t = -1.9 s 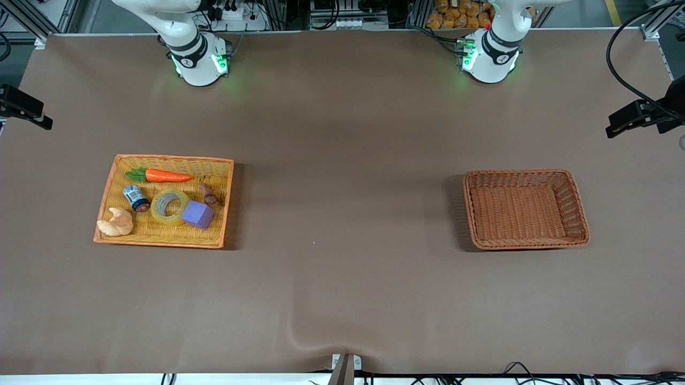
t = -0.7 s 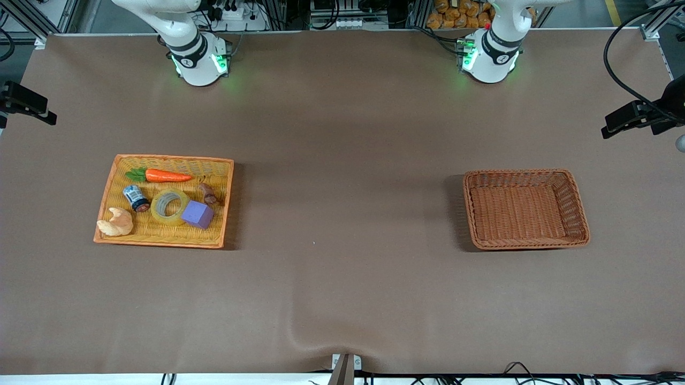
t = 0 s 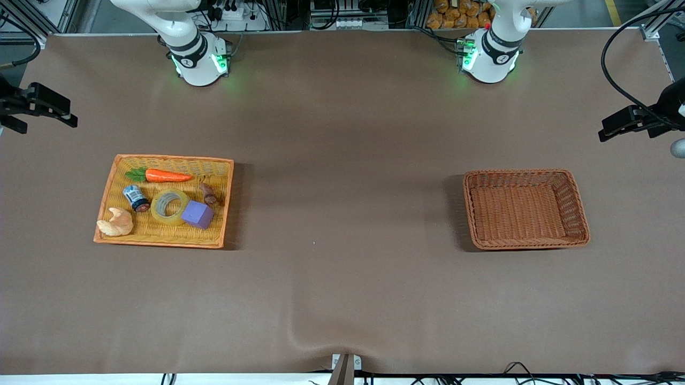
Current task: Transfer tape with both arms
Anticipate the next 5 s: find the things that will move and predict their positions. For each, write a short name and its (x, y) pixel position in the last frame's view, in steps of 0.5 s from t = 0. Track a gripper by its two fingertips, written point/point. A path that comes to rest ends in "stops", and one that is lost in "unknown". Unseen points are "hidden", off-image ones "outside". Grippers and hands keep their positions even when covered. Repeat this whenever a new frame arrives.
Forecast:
yellow tape roll: (170, 206) (170, 206) (170, 206) (170, 206) (170, 206) (170, 206) (170, 206) (167, 208) (168, 203) (248, 203) (332, 207)
robot's left gripper: (602, 138)/(647, 134) (603, 138)/(648, 134) (601, 140)/(646, 136) (599, 140)/(643, 136) (586, 142)/(631, 139) (588, 144)/(632, 141) (587, 140)/(630, 137) (587, 139)/(631, 136) (586, 139)/(629, 136) (586, 139)/(629, 137) (581, 142)/(624, 140)
robot's right gripper: (28, 129)/(75, 123) (47, 156)/(91, 150) (130, 188)/(168, 177) (148, 205)/(176, 186) (153, 212)/(174, 191) (163, 204)/(181, 181) (171, 205)/(185, 188) (175, 199)/(179, 194) (173, 193)/(178, 187) (261, 192)/(268, 187) (351, 202)/(358, 198)

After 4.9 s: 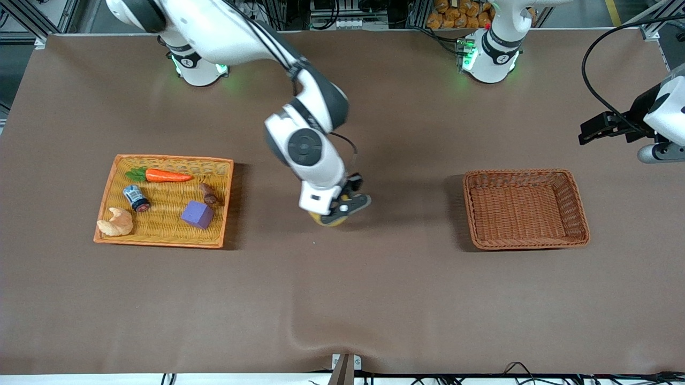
yellow tape roll: (330, 207) (343, 207) (351, 207) (351, 207) (351, 207) (351, 207) (351, 207) (351, 207) (351, 210) (382, 211) (449, 207)
robot's left gripper: (582, 141)/(625, 138) (563, 153)/(604, 151) (541, 164)/(579, 165) (511, 164)/(549, 166) (437, 172)/(473, 170) (373, 178)/(403, 174) (355, 208)/(383, 204) (350, 211)/(378, 208) (357, 209)/(370, 209) (373, 218)/(380, 218) (466, 213)/(474, 211)
robot's right gripper: (338, 200)/(346, 196) (361, 203)/(367, 200) (358, 204)/(374, 198) (310, 210)/(343, 201) (216, 213)/(253, 204) (140, 183)/(181, 177) (58, 140)/(101, 140) (16, 125)/(62, 124) (17, 110)/(65, 105) (17, 102)/(64, 96) (25, 108)/(71, 102)

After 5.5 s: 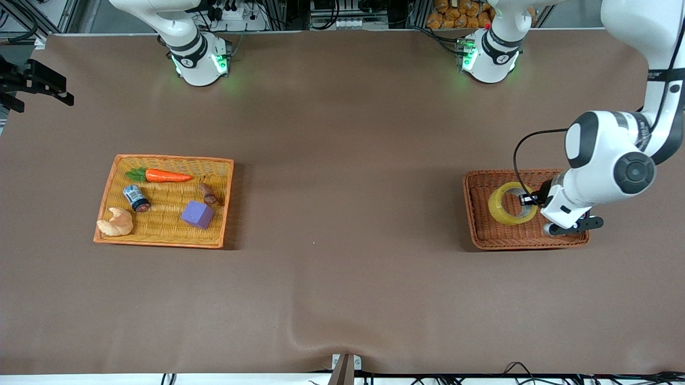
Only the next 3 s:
robot's left gripper: (524, 202)/(532, 201) (519, 211)/(530, 209) (549, 219)/(583, 221) (601, 205)/(646, 208) (616, 168)/(664, 165) (596, 152)/(643, 147) (595, 144)/(642, 139)

